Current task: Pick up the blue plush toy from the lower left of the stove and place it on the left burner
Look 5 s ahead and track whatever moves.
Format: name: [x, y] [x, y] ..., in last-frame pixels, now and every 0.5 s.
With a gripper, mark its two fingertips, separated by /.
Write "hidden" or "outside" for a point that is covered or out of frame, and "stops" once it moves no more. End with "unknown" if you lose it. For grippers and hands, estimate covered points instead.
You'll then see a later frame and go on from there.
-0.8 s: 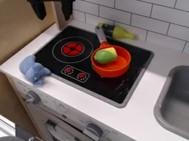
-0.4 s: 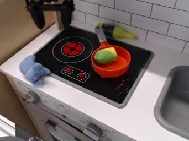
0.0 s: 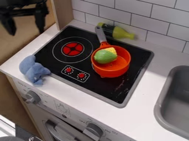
blue plush toy: [33, 70] [33, 70] [33, 70] [33, 70] [33, 70] [33, 70] [33, 71] [33, 69] [29, 63] [19, 53] [27, 36]
robot gripper: [13, 36]/[41, 34] [1, 43]/[31, 39] [0, 44]/[29, 40] [6, 56]/[35, 48] [11, 66]/[38, 56] [15, 77]/[41, 65] [20, 81]/[41, 70] [24, 77]/[39, 67] [20, 70]/[35, 63] [10, 60]/[28, 55] [18, 43]/[36, 39]

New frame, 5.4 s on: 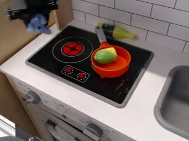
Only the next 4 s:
blue plush toy: [37, 21] [51, 30] [65, 38] [70, 44] [69, 47] stops
robot gripper: [28, 28]/[45, 25] [42, 36]/[58, 32] [56, 44]/[71, 38] [60, 47]/[78, 41] [58, 48]/[81, 41] [54, 39]/[76, 37] [53, 37]/[77, 36] [52, 34]/[79, 35] [50, 32]/[80, 34]

